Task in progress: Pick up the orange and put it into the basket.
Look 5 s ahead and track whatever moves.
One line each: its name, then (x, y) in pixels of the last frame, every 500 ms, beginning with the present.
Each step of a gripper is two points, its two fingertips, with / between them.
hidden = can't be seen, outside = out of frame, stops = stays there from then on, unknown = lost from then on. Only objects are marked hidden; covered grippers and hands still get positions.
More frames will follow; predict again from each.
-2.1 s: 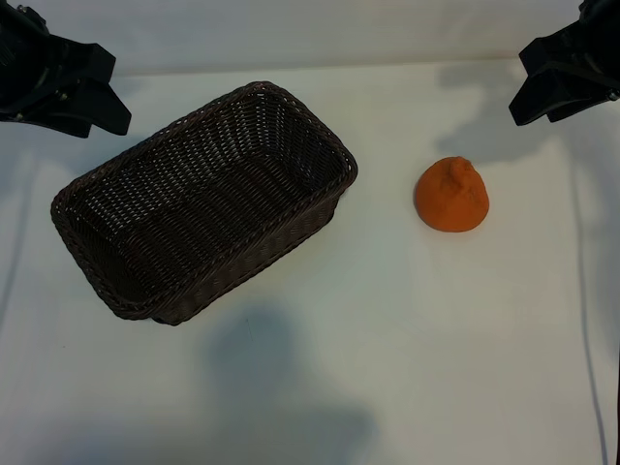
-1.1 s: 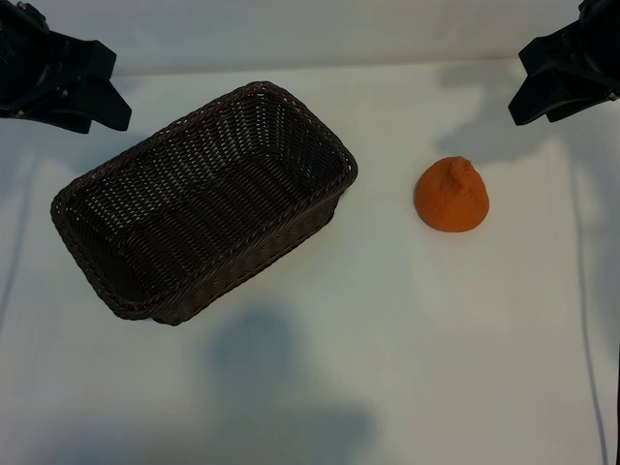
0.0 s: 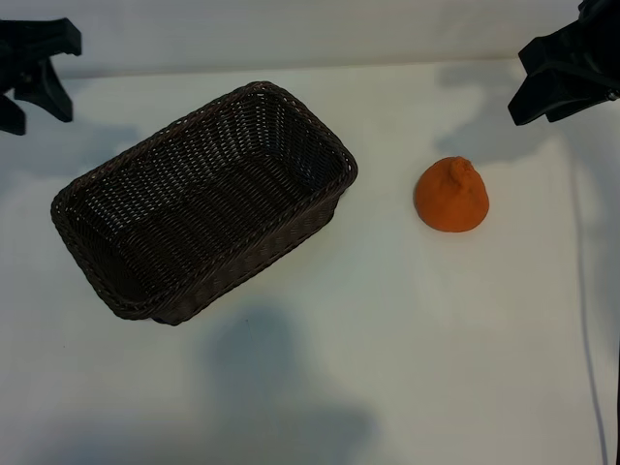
dark brown wicker basket: (204, 201) (204, 201) (204, 201) (204, 201) (205, 201) (208, 202) (211, 205) (214, 207) (209, 200) (200, 161) (215, 144)
robot's left gripper: (19, 121)/(66, 109) outside/(36, 192) outside/(39, 226) (2, 229)/(47, 210) (37, 245)/(77, 226) (69, 245)/(105, 225) (85, 278)/(119, 259) (102, 270)/(114, 264) (85, 237)/(97, 231) (65, 173)/(78, 169) (92, 155)/(103, 152)

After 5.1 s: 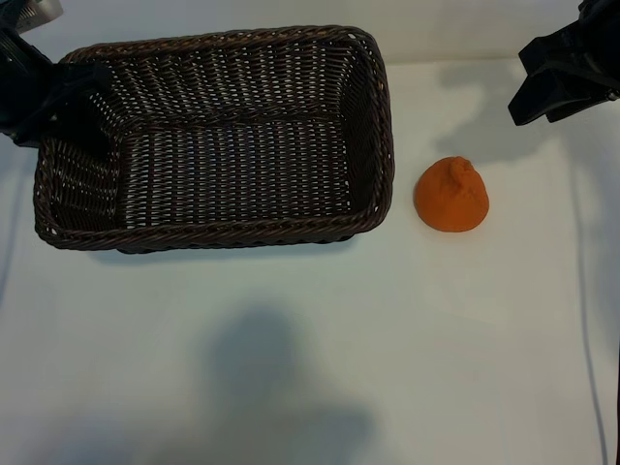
dark brown wicker basket: (217, 141) (243, 173) (258, 181) (266, 190) (267, 189) (268, 188) (271, 190) (276, 197) (281, 202) stops
robot's left gripper: (93, 155)/(105, 152) (136, 183)/(147, 180) (147, 195)/(158, 192) (156, 200)/(167, 198) (157, 196)/(168, 193) (157, 196)/(168, 193) (167, 201)/(177, 199) (171, 211)/(182, 208) (168, 211)/(192, 206) (144, 222)/(183, 214) (102, 194)/(144, 184)

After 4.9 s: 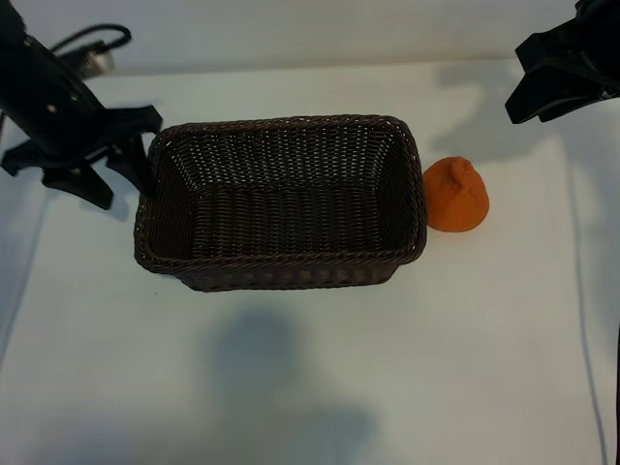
robot's left gripper: (110, 202)/(151, 192) (85, 147)/(128, 138) (111, 113)/(149, 105) (135, 173)/(168, 166) stops
robot's right gripper: (512, 113)/(536, 113) (512, 113)/(536, 113) (511, 113)/(536, 113) (511, 113)/(536, 113) (510, 108)/(535, 108) (510, 123)/(544, 120) (485, 137)/(520, 134) (459, 160)/(490, 154) (463, 153)/(493, 145) (465, 182)/(495, 174) (451, 185)/(480, 179)

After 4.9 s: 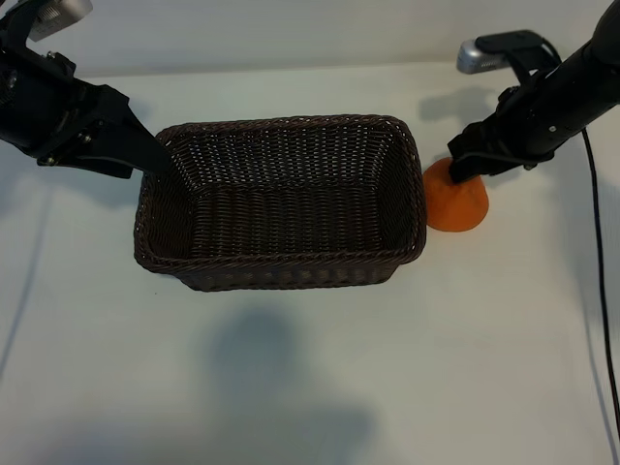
orange with knobby top: (451, 195) (450, 195) (488, 164) (525, 132) (494, 134) (408, 152) (340, 150) (304, 192) (294, 209) (300, 228) (302, 231)
robot's right gripper: (455, 177)/(485, 171) (438, 199)/(458, 195) (471, 176)/(474, 175) (539, 123)/(542, 122) (504, 127)/(508, 126) (414, 147)/(417, 146) (336, 133)/(339, 132) (308, 189)/(311, 187) (294, 212)/(296, 210) (281, 214)/(307, 201) (279, 188)/(310, 173)

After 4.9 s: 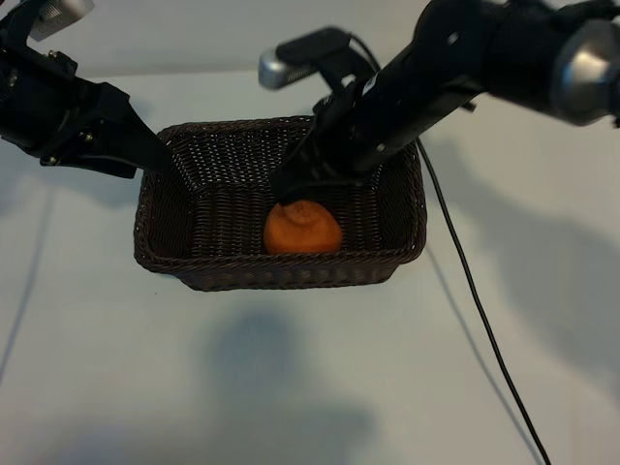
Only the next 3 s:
robot's right gripper: (277, 199)/(307, 184) (362, 137)/(394, 124) (421, 148)/(449, 133) (496, 144)/(525, 133) (516, 153)/(544, 139) (522, 157)/(549, 142) (523, 157)/(548, 143)

